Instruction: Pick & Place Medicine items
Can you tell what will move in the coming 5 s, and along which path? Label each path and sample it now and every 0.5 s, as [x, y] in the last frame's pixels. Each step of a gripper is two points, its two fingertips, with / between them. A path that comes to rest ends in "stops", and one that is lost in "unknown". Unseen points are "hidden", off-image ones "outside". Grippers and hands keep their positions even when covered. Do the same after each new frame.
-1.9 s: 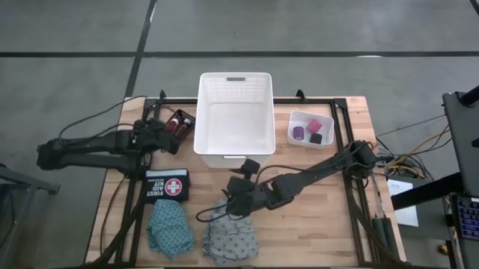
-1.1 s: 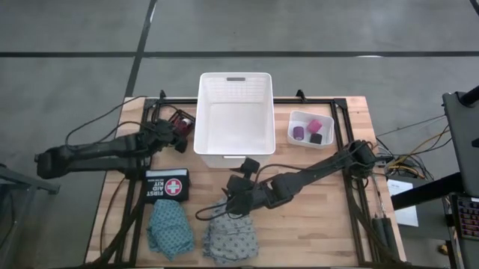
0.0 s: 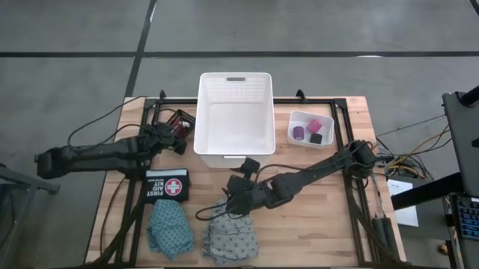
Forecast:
robot's left gripper: [171, 129]/[180, 133] [171, 126]/[182, 132] [172, 113]/[184, 119] [163, 131]/[174, 136] [171, 139]/[181, 144] [170, 143]/[180, 147] [166, 135]/[177, 139] [168, 138]/[179, 142] [173, 138]/[183, 142] [173, 134]/[183, 138] [183, 130]/[190, 138]

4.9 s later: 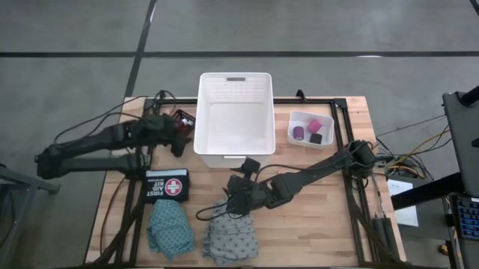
robot's left gripper: [184, 131]/[191, 139] [169, 117]/[172, 130] [161, 121]/[160, 137] [164, 127]/[162, 142] [165, 136]/[160, 149] stops
robot's right gripper: [223, 187]/[231, 169] [226, 189]/[233, 170] [226, 188]/[233, 170] [226, 188]/[234, 170] [226, 186]/[233, 168] [226, 186]/[234, 167] [226, 186]/[233, 167] [225, 193]/[233, 174] [223, 209]/[230, 188] [223, 220]/[230, 199] [211, 249]/[216, 226]

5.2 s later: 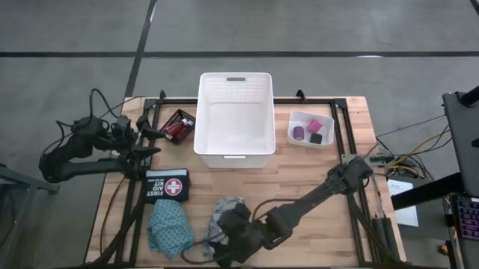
robot's right gripper: [209, 244]/[218, 224] [207, 229]/[222, 218] [214, 239]/[227, 223] [219, 257]/[224, 234] [225, 240]/[221, 218] [257, 226]/[259, 216] [253, 241]/[258, 237] [253, 240]/[261, 239] [253, 241]/[261, 237] [252, 240]/[262, 236] [247, 238]/[257, 232]

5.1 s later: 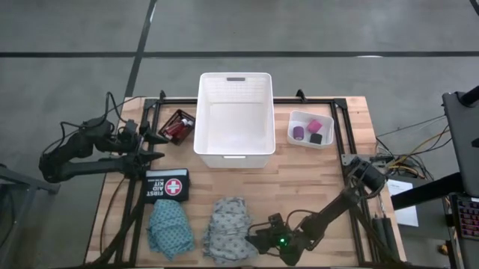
grey patterned folded gown: [231, 231] [229, 231] [227, 230] [226, 230] [225, 230] [225, 229] [225, 225] [226, 219] [224, 204] [223, 182] [228, 134]
robot's right gripper: [246, 238]/[256, 233] [240, 236]/[250, 230] [237, 235]/[247, 229] [236, 235]/[246, 229] [237, 235]/[246, 230] [240, 234]/[243, 232] [240, 230]/[241, 229] [240, 228]/[241, 227] [242, 221]/[242, 220] [239, 194]/[239, 193] [246, 151]/[247, 149]

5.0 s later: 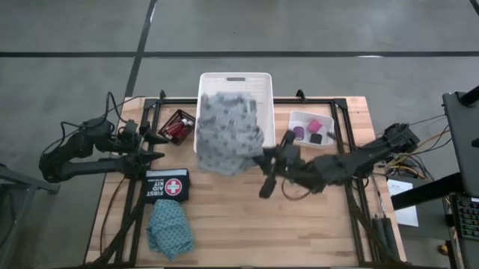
grey patterned folded gown: [228, 134] [230, 94] [229, 112] [239, 126] [241, 128] [245, 134] stops
robot's right gripper: [246, 151]/[247, 149] [246, 110]/[247, 109] [239, 114]/[240, 114] [246, 126]/[248, 126] [246, 129]/[247, 129] [244, 129]/[249, 128] [242, 128]/[248, 127] [230, 126]/[235, 122] [225, 177]/[227, 169] [241, 192]/[241, 184] [276, 178]/[277, 170]

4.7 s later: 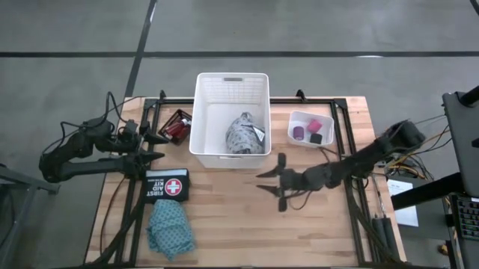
robot's left gripper: [168, 142]/[165, 155] [169, 142]/[165, 155] [168, 142]/[165, 155] [168, 142]/[165, 155] [169, 142]/[165, 155] [169, 142]/[165, 155] [169, 143]/[165, 155] [173, 141]/[171, 153] [186, 158]/[185, 171] [168, 189]/[170, 205] [156, 219]/[164, 227]
robot's right gripper: [253, 186]/[254, 178] [286, 174]/[286, 167] [296, 167]/[297, 159] [306, 162]/[306, 156] stops

